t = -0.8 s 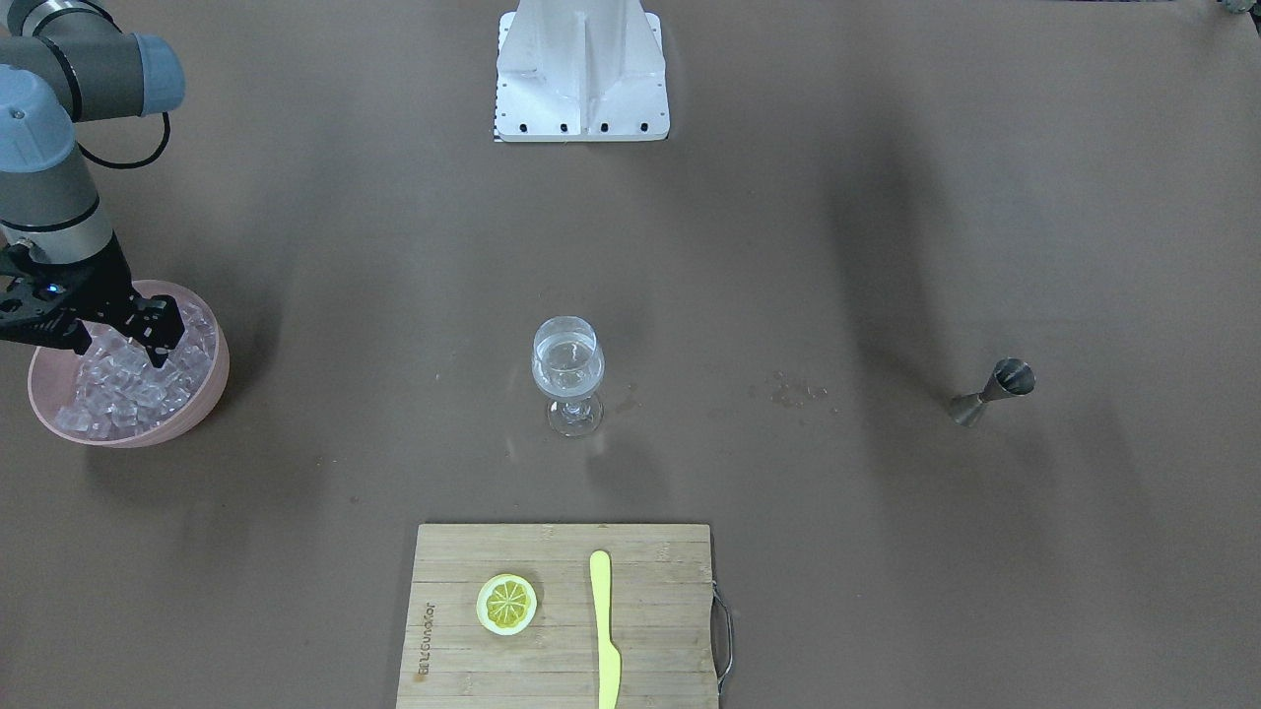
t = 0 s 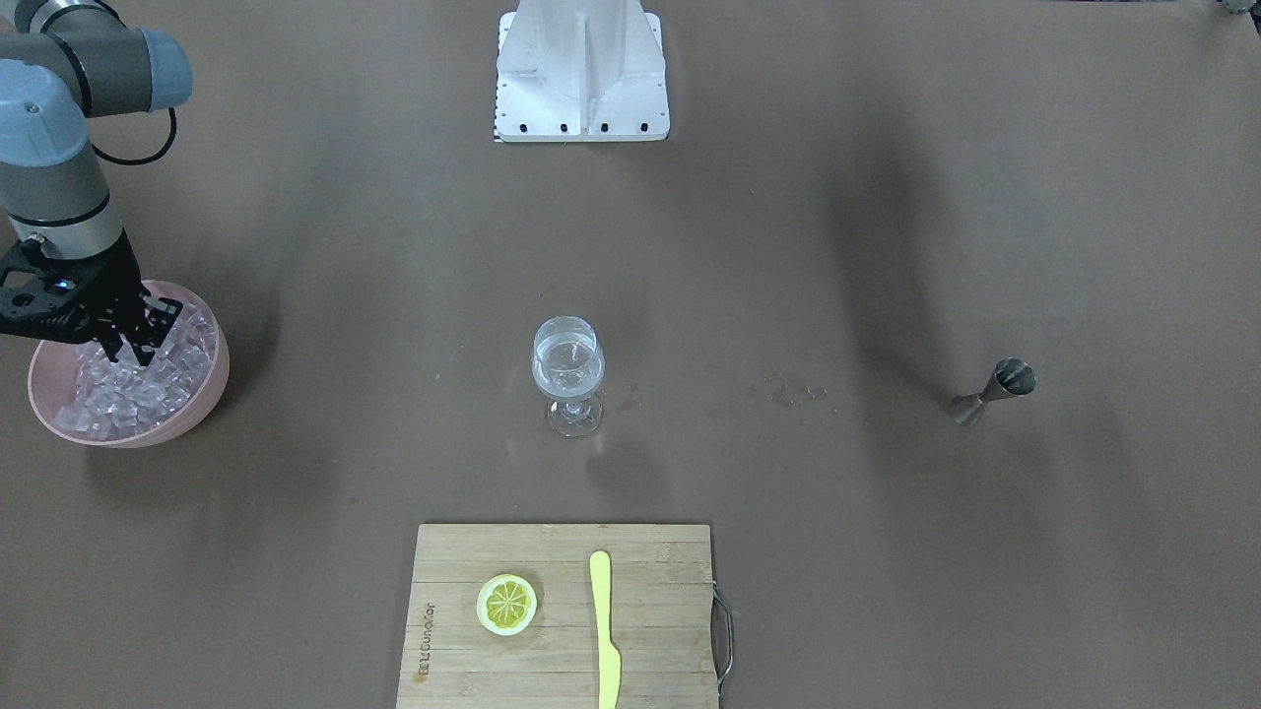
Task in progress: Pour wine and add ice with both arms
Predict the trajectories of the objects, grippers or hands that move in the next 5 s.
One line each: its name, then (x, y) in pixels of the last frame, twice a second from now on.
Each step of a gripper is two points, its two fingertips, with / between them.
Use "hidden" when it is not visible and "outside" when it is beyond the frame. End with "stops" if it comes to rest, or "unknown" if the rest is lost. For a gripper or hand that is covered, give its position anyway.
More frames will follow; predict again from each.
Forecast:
clear ice cube: (128, 356) (126, 337) (284, 314) (432, 303) (507, 322) (559, 335) (566, 338) (566, 349) (567, 360) stops
robot's right gripper: (158, 364)/(134, 361) (172, 337)/(146, 336) (313, 322)/(289, 323) (462, 307)/(437, 305) (536, 327)/(511, 323) (578, 346)/(553, 340) (582, 344)/(558, 338) (593, 335)/(539, 324) (580, 303)/(494, 291) (415, 271)/(322, 269) (170, 285)/(68, 292)

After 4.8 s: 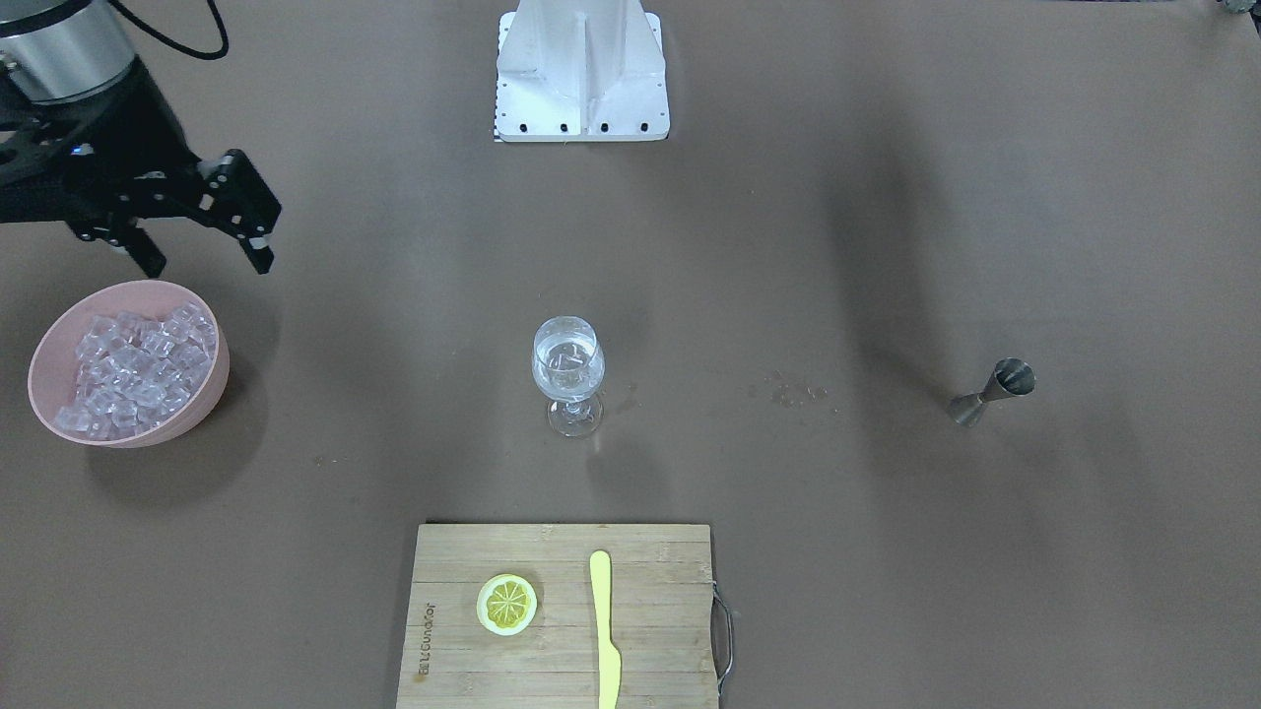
robot's right gripper: (283, 274)/(186, 279) (17, 283)/outside outside outside outside outside outside stops

